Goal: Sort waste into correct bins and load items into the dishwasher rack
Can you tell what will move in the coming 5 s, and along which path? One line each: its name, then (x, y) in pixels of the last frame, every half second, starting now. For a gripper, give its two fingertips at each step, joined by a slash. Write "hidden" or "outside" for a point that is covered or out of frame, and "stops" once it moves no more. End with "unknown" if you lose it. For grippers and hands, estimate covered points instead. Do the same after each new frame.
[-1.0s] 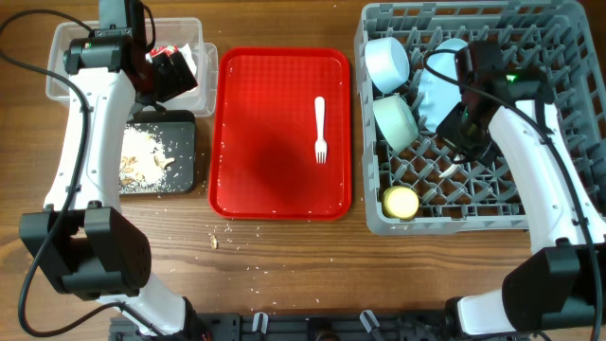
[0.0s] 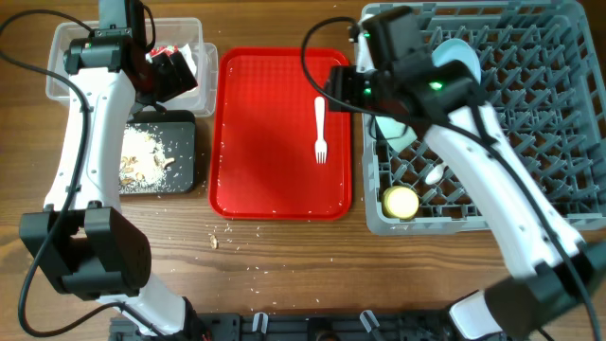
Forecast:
white plastic fork: (320, 131) (320, 131) (320, 131) (320, 131) hidden hidden (446, 168) stops
robot's right gripper: (324, 90)/(354, 90) (313, 131)/(338, 131) (314, 147)/(328, 149) (316, 148)/(319, 149) (328, 133)/(328, 133) (441, 154)/(442, 154) (436, 149)/(452, 157) (448, 137)/(511, 138) (464, 124)/(532, 121) (414, 178)/(464, 165) (411, 182)/(461, 169)

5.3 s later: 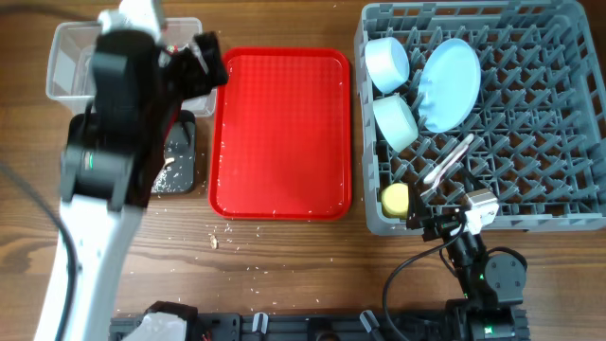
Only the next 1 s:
robot's left gripper: (157, 52)/(214, 38) (147, 169)/(188, 161) (153, 186)/(192, 175)

